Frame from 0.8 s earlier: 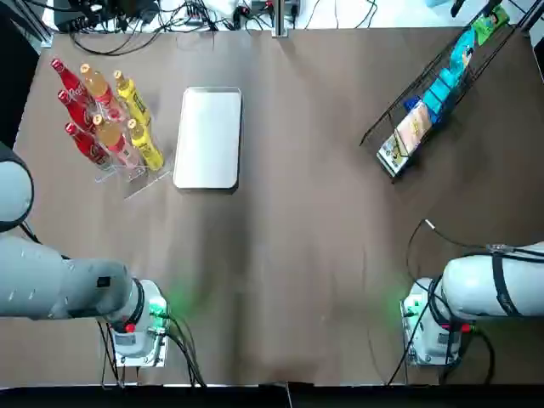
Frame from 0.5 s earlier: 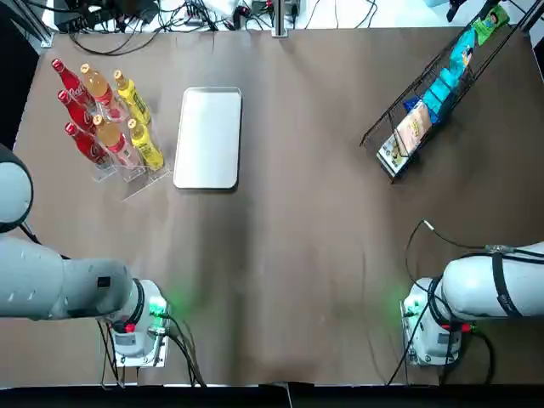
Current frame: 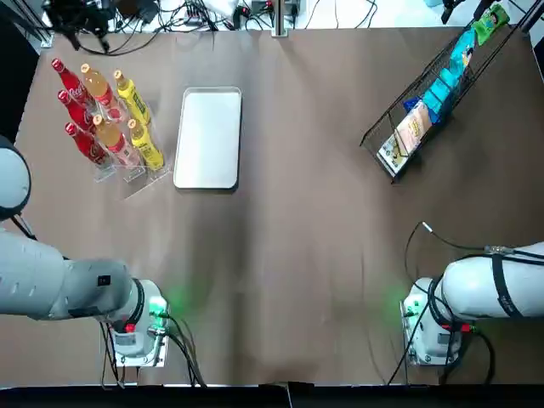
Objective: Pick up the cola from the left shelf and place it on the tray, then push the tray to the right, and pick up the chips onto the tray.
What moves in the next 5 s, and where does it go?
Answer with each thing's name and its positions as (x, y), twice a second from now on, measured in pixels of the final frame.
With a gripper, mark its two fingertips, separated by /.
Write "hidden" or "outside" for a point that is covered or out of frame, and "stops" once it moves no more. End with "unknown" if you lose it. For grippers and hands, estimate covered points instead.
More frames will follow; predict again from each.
red cola bottle: (79, 115) (79, 115) (79, 115) (79, 115) (79, 115) (70, 102) (91, 89) (144, 85) (187, 95) (200, 109) (201, 110)
left gripper: (78, 48)/(108, 49) (51, 78)/(77, 80) (56, 91)/(76, 88) (64, 103)/(76, 96) (65, 106)/(73, 100) (51, 88)/(59, 83) (70, 72)/(80, 67) (128, 67)/(138, 63) (176, 76)/(186, 74) (181, 84)/(198, 80) (162, 86)/(186, 82)
right gripper: (444, 23)/(476, 20) (458, 33)/(490, 29) (456, 37)/(487, 35) (453, 41)/(483, 40) (458, 45)/(485, 43) (460, 48)/(485, 45) (459, 48)/(480, 45) (458, 46)/(474, 45) (459, 44)/(468, 45) (461, 43)/(466, 44) (463, 34)/(468, 35)

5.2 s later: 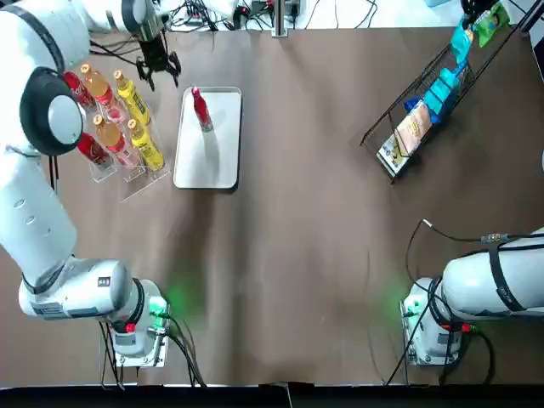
red cola bottle: (201, 110) (201, 110) (201, 110) (205, 107) (223, 103) (271, 109) (302, 123) (307, 128) (311, 131) stops
white rectangular tray: (208, 138) (208, 138) (208, 137) (212, 134) (229, 130) (275, 137) (305, 151) (310, 155) (314, 157) stops
turquoise chips bag: (462, 41) (434, 34) (395, 52) (371, 82) (359, 99) (350, 112) (338, 122) (334, 132) (328, 139) stops
left gripper: (153, 90)/(178, 87) (167, 124)/(188, 121) (174, 137)/(185, 135) (182, 134)/(185, 133) (198, 131)/(201, 129) (244, 140)/(247, 138) (267, 145)/(272, 143) (239, 109)/(255, 106) (201, 69)/(226, 67) (153, 26)/(178, 23) outside
right gripper: (464, 27)/(469, 28) (436, 22)/(441, 22) (396, 41)/(400, 41) (371, 72)/(376, 73) (359, 90)/(363, 91) (349, 105)/(353, 105) (336, 114)/(341, 114) (334, 124)/(338, 124) (331, 131)/(338, 131) (354, 91)/(364, 90) (392, 48)/(406, 48)

